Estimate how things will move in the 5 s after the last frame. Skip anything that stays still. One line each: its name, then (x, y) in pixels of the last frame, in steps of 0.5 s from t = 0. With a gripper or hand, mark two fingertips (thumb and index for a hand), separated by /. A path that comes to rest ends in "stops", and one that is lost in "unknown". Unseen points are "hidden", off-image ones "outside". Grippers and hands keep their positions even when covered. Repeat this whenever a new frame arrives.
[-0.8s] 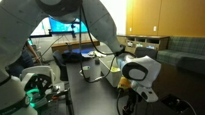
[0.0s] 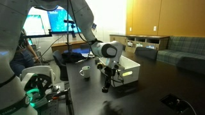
small black cup: (105, 90) (101, 82) (98, 75) (95, 71) (92, 68) (89, 66) (88, 66) (86, 65) (85, 65) (86, 66) (86, 66)
gripper: (105, 93)/(105, 92) (101, 83)/(100, 83) (100, 77)/(99, 77) (98, 71)/(97, 71) (93, 69)/(93, 69) (91, 67)/(91, 68) (90, 67)/(89, 67) (88, 66)/(87, 66) (87, 65)/(86, 65) (89, 66)/(88, 66) (89, 66)/(88, 66)

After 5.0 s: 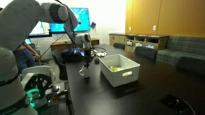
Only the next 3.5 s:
human hand: (37, 59)/(38, 60) (37, 59)/(39, 60) (37, 58)/(39, 60) (38, 58)/(40, 60) (38, 58)/(40, 60) (39, 59)/(41, 60) (40, 59)/(42, 60) (39, 62)/(41, 63)
gripper: (89, 66)/(88, 66) (89, 67)/(88, 67) (90, 67)/(89, 67) (91, 66)/(88, 67) (94, 59)/(86, 61) (98, 56)/(91, 58) (104, 56)/(96, 57) (95, 65)/(88, 63)

